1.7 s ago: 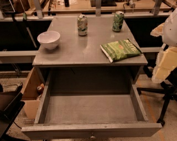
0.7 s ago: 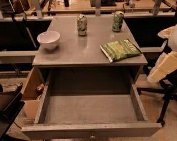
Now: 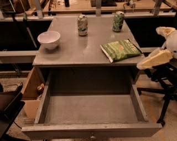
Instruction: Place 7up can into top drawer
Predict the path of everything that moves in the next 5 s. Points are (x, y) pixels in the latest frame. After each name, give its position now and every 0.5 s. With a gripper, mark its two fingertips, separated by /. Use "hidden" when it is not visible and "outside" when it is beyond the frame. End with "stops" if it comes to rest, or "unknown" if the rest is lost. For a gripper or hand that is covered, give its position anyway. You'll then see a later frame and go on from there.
robot gripper: (139, 66)/(158, 30) (133, 57)/(155, 22) (127, 48)/(152, 14) (120, 38)/(146, 6) (107, 24)/(131, 2) (95, 13)/(116, 0) (88, 12)/(107, 0) (83, 15)/(102, 1) (79, 18)/(98, 5) (75, 22)/(94, 9) (74, 23)/(88, 13)

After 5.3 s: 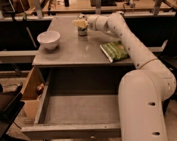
silver and green 7up can: (82, 25) (81, 25) (80, 24) (80, 20) (84, 16) (87, 23) (90, 44) (98, 62) (101, 72) (100, 73) (94, 79)
robot gripper: (74, 22)/(83, 15) (74, 22)/(80, 16) (74, 21)/(78, 15) (73, 16)/(78, 11) (75, 13)/(81, 6) (77, 21)/(84, 11) (80, 45)/(87, 31) (91, 63)/(96, 50) (95, 74)/(97, 62) (93, 74)/(96, 62) (88, 80)/(90, 69)

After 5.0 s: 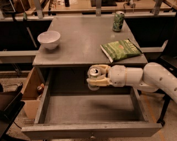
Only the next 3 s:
silver and green 7up can: (94, 79) (81, 88) (74, 94) (73, 97) (73, 100) stops
robot gripper: (88, 80)/(90, 69) (75, 90)/(76, 79) (67, 95)/(68, 85) (67, 98)/(68, 88) (67, 102)/(69, 91) (66, 102)/(68, 90) (66, 103)/(68, 90)

